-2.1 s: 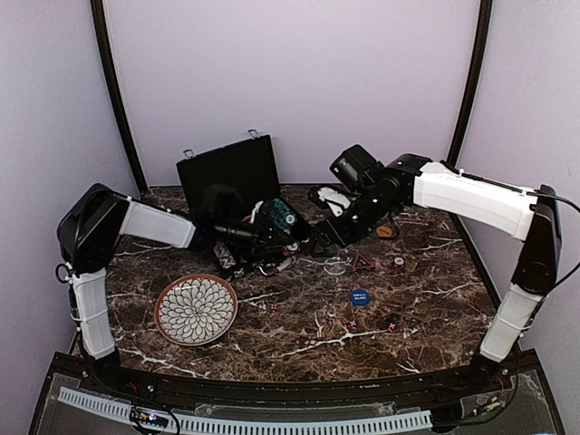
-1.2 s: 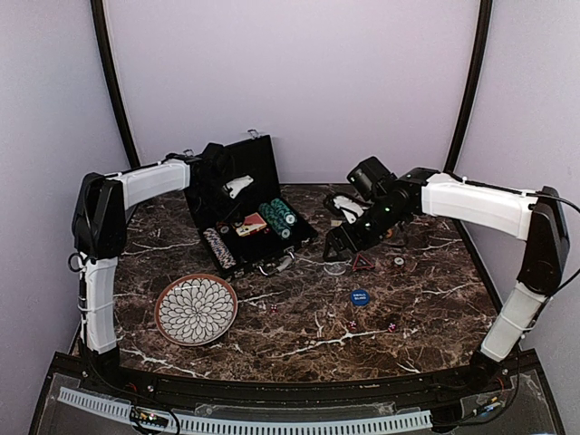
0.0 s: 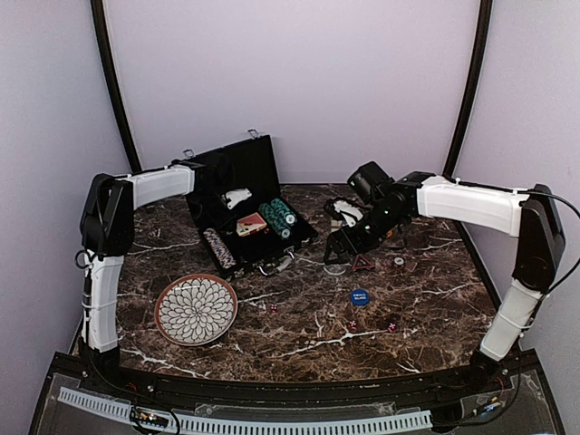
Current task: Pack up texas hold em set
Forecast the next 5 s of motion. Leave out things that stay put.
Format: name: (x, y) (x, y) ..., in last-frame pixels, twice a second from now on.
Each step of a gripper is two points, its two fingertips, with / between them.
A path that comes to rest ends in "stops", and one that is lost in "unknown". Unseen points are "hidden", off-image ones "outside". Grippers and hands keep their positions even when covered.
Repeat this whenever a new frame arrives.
robot's left gripper: (230, 224)/(234, 229) (228, 227)/(232, 233) (226, 226)/(232, 234) (226, 226)/(231, 233) (224, 223)/(229, 230) (221, 220)/(226, 227) (217, 198)/(227, 209) (211, 176)/(231, 191) (213, 173)/(233, 186) stops
robot's right gripper: (326, 262)/(349, 252) (326, 263)/(349, 253) (326, 263)/(349, 254) (326, 264)/(349, 256) (325, 266)/(348, 257) (326, 266)/(350, 257) (357, 248)/(384, 243) (385, 255)/(416, 252) (387, 270)/(413, 265) (391, 269)/(409, 266) (393, 268)/(405, 266)

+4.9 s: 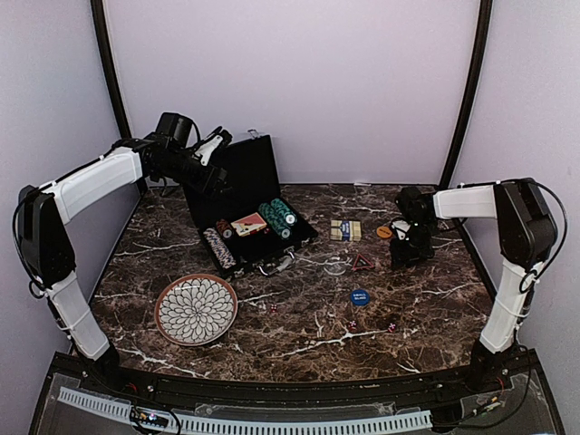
red poker chip stack B: hidden hidden hidden (331, 244) (318, 254) (317, 258) (306, 252) (280, 231) (254, 216) hidden hidden
robot's left gripper: (214, 175)/(235, 188) (216, 182)/(237, 191) (236, 196)/(255, 196) (280, 236)/(292, 224) (305, 253)/(314, 237) (316, 255)/(322, 245) (320, 254)/(321, 251) (292, 244)/(294, 241) (253, 201)/(256, 202) (239, 230)/(242, 233) (236, 231)/(238, 235)
robot's right gripper: (393, 268)/(406, 266) (390, 264)/(403, 262) (359, 251)/(372, 246) (322, 251)/(334, 245) (313, 261)/(325, 254) (313, 264)/(325, 256) (312, 270)/(329, 259) (315, 253)/(339, 239) (323, 256)/(346, 244) (326, 260)/(348, 248) (326, 261)/(348, 249)

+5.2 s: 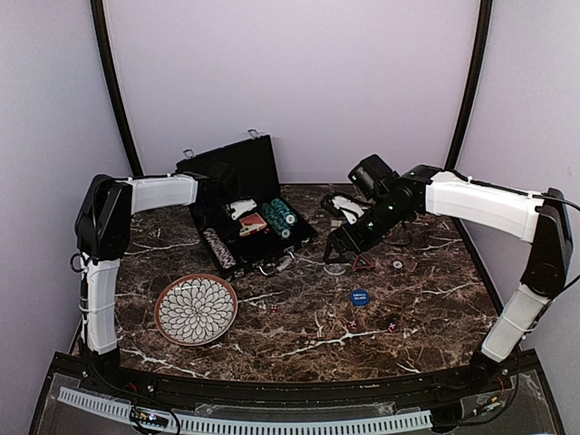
red poker chip stack C: (398, 266) (398, 266) (398, 266) (398, 266) (398, 266) (398, 266) (398, 266) hidden hidden hidden (333, 233)
robot's left gripper: (235, 234)/(237, 237) (232, 232)/(235, 236) (231, 226)/(235, 232) (231, 226)/(234, 232) (228, 223)/(231, 228) (226, 200)/(234, 209) (221, 179)/(238, 190) (224, 181)/(241, 192) (224, 182)/(242, 192) (227, 187)/(245, 194) (257, 213)/(269, 206)
robot's right gripper: (326, 261)/(348, 250) (326, 261)/(348, 250) (326, 261)/(348, 250) (325, 262)/(348, 250) (328, 261)/(351, 250) (360, 247)/(388, 242) (386, 259)/(414, 255) (388, 267)/(409, 264) (393, 267)/(406, 265) (389, 268)/(401, 265) (342, 242)/(354, 238)

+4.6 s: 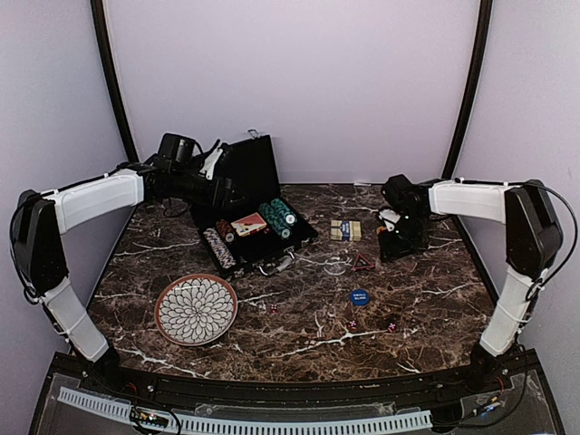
red poker chip stack C: hidden (333, 233) (317, 238) (318, 243) (319, 247) (318, 249) (313, 247) (268, 219) (240, 227) hidden hidden
robot's left gripper: (231, 195)/(248, 198) (274, 217)/(284, 208) (300, 239)/(307, 225) (312, 242)/(317, 231) (316, 246)/(317, 243) (317, 247)/(318, 244) (312, 244)/(313, 242) (261, 214)/(263, 213) (238, 221)/(241, 223) (233, 235)/(235, 238) (234, 235)/(236, 238)
robot's right gripper: (383, 260)/(395, 257) (327, 239)/(339, 234) (310, 246)/(321, 240) (311, 251)/(322, 244) (314, 254)/(325, 247) (312, 257)/(329, 246) (312, 254)/(335, 240) (326, 243)/(349, 233) (327, 247)/(349, 237) stops

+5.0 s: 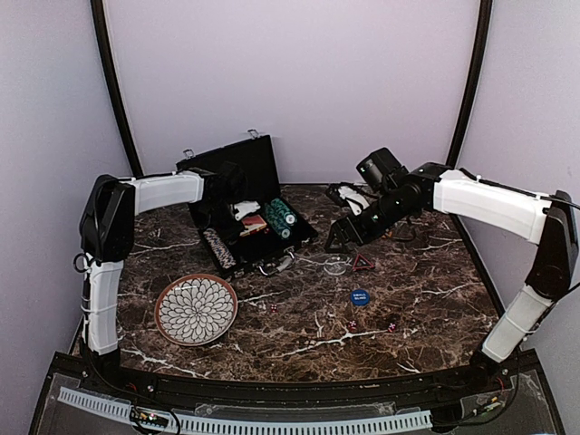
robot's left gripper: (234, 235)/(236, 238) (232, 226)/(236, 233) (228, 225)/(232, 232) (225, 219)/(233, 230) (215, 192)/(236, 209) (214, 194)/(239, 204) (216, 200)/(241, 206) (231, 215)/(256, 223) (250, 270)/(272, 282) (254, 304)/(277, 312) (264, 307)/(281, 313)
robot's right gripper: (327, 250)/(349, 240) (326, 252)/(348, 243) (326, 253)/(348, 244) (326, 254)/(350, 244) (337, 264)/(362, 252) (348, 279)/(378, 266) (348, 272)/(378, 259) (348, 279)/(378, 267) stops

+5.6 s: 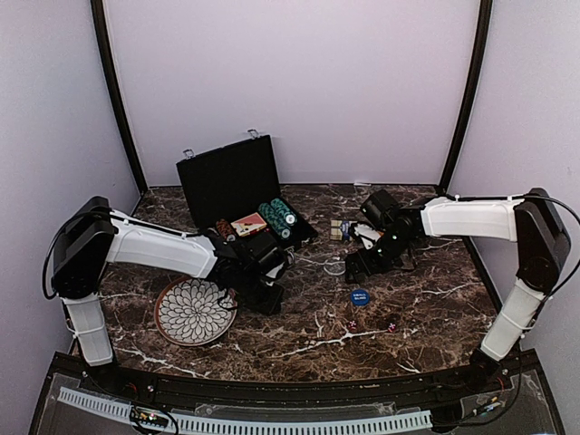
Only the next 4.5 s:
robot's left gripper: (272, 307)/(278, 309) (278, 282)/(283, 285) (254, 228)/(258, 232) (253, 222)/(256, 225) (259, 226)/(262, 229) stops

